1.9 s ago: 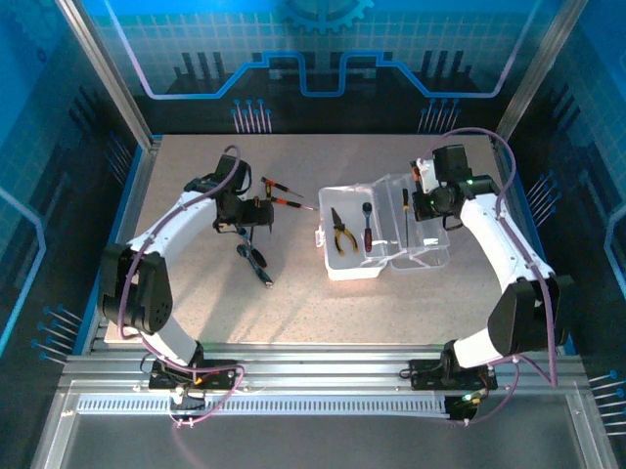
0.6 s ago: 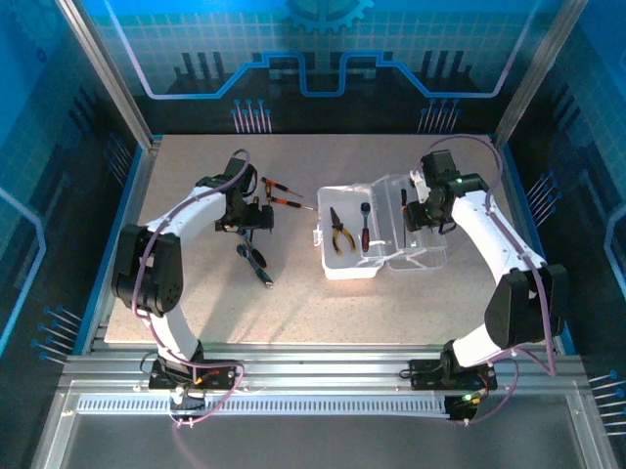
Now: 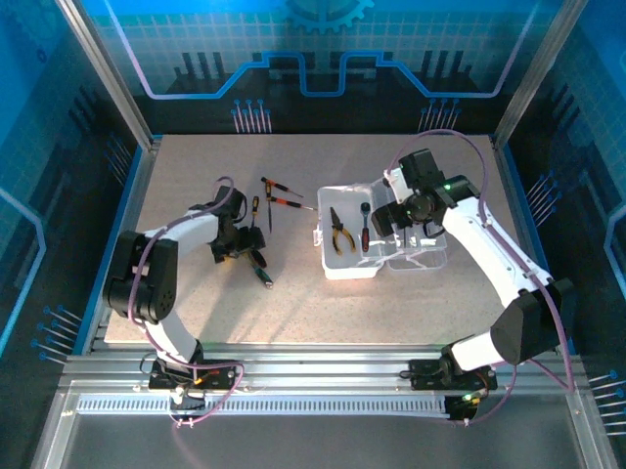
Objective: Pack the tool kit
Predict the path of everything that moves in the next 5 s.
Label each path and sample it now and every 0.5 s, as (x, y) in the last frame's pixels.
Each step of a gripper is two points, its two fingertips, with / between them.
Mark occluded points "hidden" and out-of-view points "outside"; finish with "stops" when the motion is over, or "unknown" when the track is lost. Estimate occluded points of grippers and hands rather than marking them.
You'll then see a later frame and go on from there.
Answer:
green-handled ratchet wrench: (256, 268) (249, 272) (249, 264) (245, 261) (251, 249) (275, 229) (290, 224) (277, 231) (269, 228) stops
robot's left gripper: (231, 257)/(258, 248) (238, 255)/(252, 250) (241, 253)/(249, 251) (238, 253)/(245, 251) (239, 241)/(246, 239) (279, 199)/(286, 198) (296, 192)/(302, 191) (301, 186)/(301, 186) (254, 224)/(257, 224) (247, 236)/(256, 235) (245, 240)/(254, 239)
robot's right gripper: (382, 224)/(415, 209) (379, 224)/(411, 209) (377, 225)/(409, 210) (374, 225)/(406, 210) (365, 226)/(395, 211) (333, 222)/(358, 213) (298, 224)/(314, 220) (289, 229)/(302, 227) (297, 230)/(313, 225) (299, 234)/(317, 228) (299, 234)/(317, 228)

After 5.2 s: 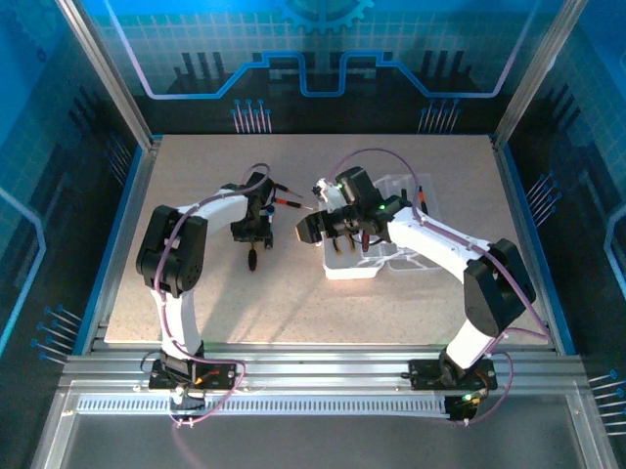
red and black ratchet wrench: (252, 248) (252, 246) (262, 224) (266, 225) (270, 225) (314, 224) (356, 221) (378, 219) (373, 223) stops
robot's left gripper: (249, 239)/(254, 239) (250, 237)/(253, 237) (262, 207)/(265, 207) (268, 209)/(270, 209) (268, 207)/(272, 206) (246, 197)/(279, 192) (226, 211)/(259, 203) (228, 220)/(261, 213) stops
robot's right gripper: (299, 233)/(317, 227) (299, 236)/(319, 228) (278, 240)/(296, 232) (261, 240)/(274, 236) (273, 235)/(275, 234) (309, 225)/(311, 224) (366, 229)/(368, 229) (387, 232)/(390, 232) (379, 231)/(382, 231) (370, 231)/(378, 230) (364, 230)/(379, 227)

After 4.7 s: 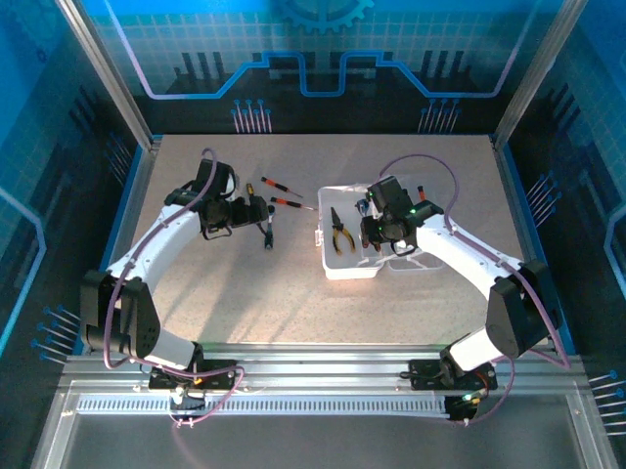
red and black ratchet wrench: (370, 227) (371, 229) (370, 226) (370, 226) (370, 225) (371, 223) (382, 222) stops
robot's left gripper: (229, 222)/(261, 214) (229, 222)/(261, 215) (230, 224)/(262, 216) (231, 226)/(263, 218) (231, 226)/(263, 218) (231, 226)/(263, 219) (231, 226)/(263, 219) (233, 226)/(265, 219) (229, 217)/(258, 210) (230, 205)/(249, 199) (233, 206)/(243, 203)
robot's right gripper: (368, 232)/(378, 230) (360, 218)/(374, 216) (351, 207)/(364, 205) (353, 204)/(366, 202) (355, 204)/(363, 203) (361, 200)/(364, 199) (373, 199)/(377, 199) (357, 199)/(382, 193) (329, 206)/(359, 193) (326, 213)/(355, 199) (328, 216)/(357, 203)

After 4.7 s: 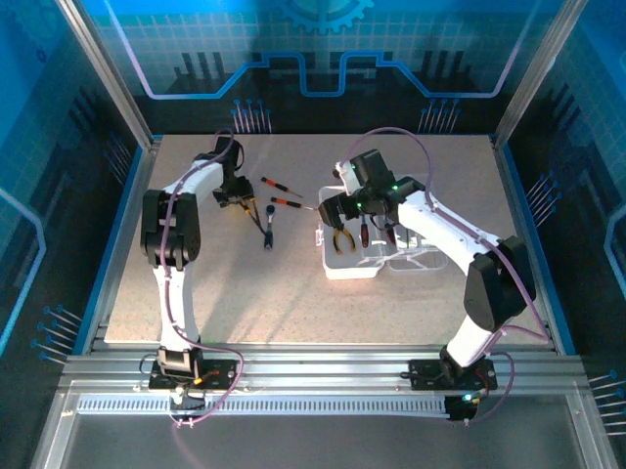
file with yellow and black handle: (253, 218) (246, 221) (238, 224) (272, 218) (295, 213) (330, 201) (377, 198) (402, 211) (399, 215) stops
robot's left gripper: (231, 203)/(246, 199) (233, 208)/(242, 206) (232, 214)/(235, 213) (275, 181)/(278, 180) (293, 185)/(295, 184) (275, 187)/(305, 180) (223, 189)/(256, 182) (229, 215)/(261, 209) (240, 201)/(272, 196) (263, 186)/(287, 184) (265, 193)/(287, 192)
robot's right gripper: (326, 213)/(355, 199) (330, 215)/(359, 202) (329, 214)/(358, 201) (301, 216)/(322, 206) (288, 218)/(297, 216) (308, 208)/(309, 208) (389, 205)/(390, 205) (408, 215)/(408, 215) (394, 214)/(407, 213) (382, 210)/(416, 205) (379, 211)/(412, 205)

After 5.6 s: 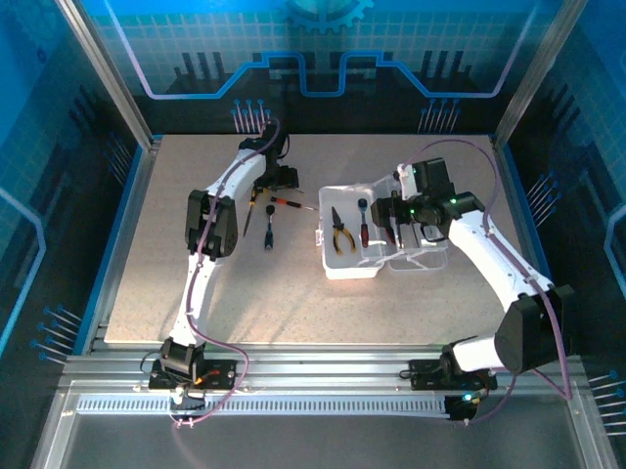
orange and black screwdriver: (282, 186) (282, 186) (282, 186) (277, 188) (269, 194) (268, 194) (269, 192) (264, 196) (257, 199) (249, 197) (262, 179)
orange and black screwdriver: (292, 204) (292, 204) (292, 204) (292, 204) (292, 205) (291, 205) (291, 205) (287, 210) (280, 214) stops
robot's left gripper: (267, 191)/(290, 188) (267, 190)/(291, 186) (264, 192)/(288, 187) (261, 194)/(283, 192) (248, 202)/(266, 200) (252, 196)/(271, 191) (254, 190)/(273, 185) (253, 193)/(263, 191) (252, 195)/(255, 194) (246, 195)/(248, 195) (245, 165)/(246, 165)
robot's right gripper: (377, 212)/(410, 206) (375, 213)/(408, 206) (373, 214)/(405, 207) (372, 214)/(404, 207) (372, 214)/(403, 207) (370, 214)/(401, 207) (369, 215)/(399, 208) (368, 215)/(399, 208) (368, 215)/(398, 208) (369, 214)/(399, 206) (363, 217)/(393, 209)

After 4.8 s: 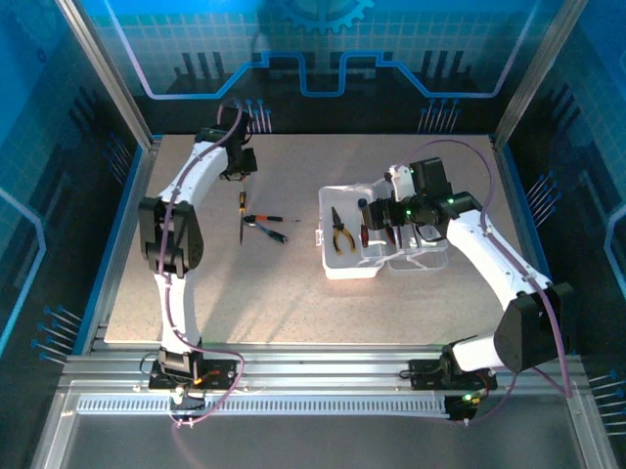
file with yellow and black handle: (242, 216) (242, 216) (242, 216) (242, 216) (242, 216) (242, 216) (242, 216) (242, 216) (242, 216) (237, 215) (224, 214)
orange and black screwdriver: (244, 178) (290, 180) (335, 185) (333, 185) (391, 178) (406, 192) (421, 206) hidden hidden hidden hidden
orange and black screwdriver: (275, 219) (278, 205) (278, 211) stops
robot's left gripper: (241, 172)/(242, 172) (289, 175)/(290, 175) (333, 187)/(334, 187) (331, 191)/(336, 189) (260, 160)/(289, 151) (238, 216)/(270, 210) (238, 216)/(270, 209) (230, 220)/(262, 216) (233, 203)/(253, 201) (239, 205)/(242, 205) (222, 199)/(225, 199)
robot's right gripper: (367, 215)/(397, 207) (339, 214)/(365, 205) (322, 207)/(337, 202) (332, 203)/(333, 203) (390, 196)/(391, 196) (421, 218)/(422, 218) (420, 220)/(434, 219) (392, 210)/(419, 203) (374, 216)/(401, 207) (374, 216)/(401, 207) (367, 218)/(399, 206)

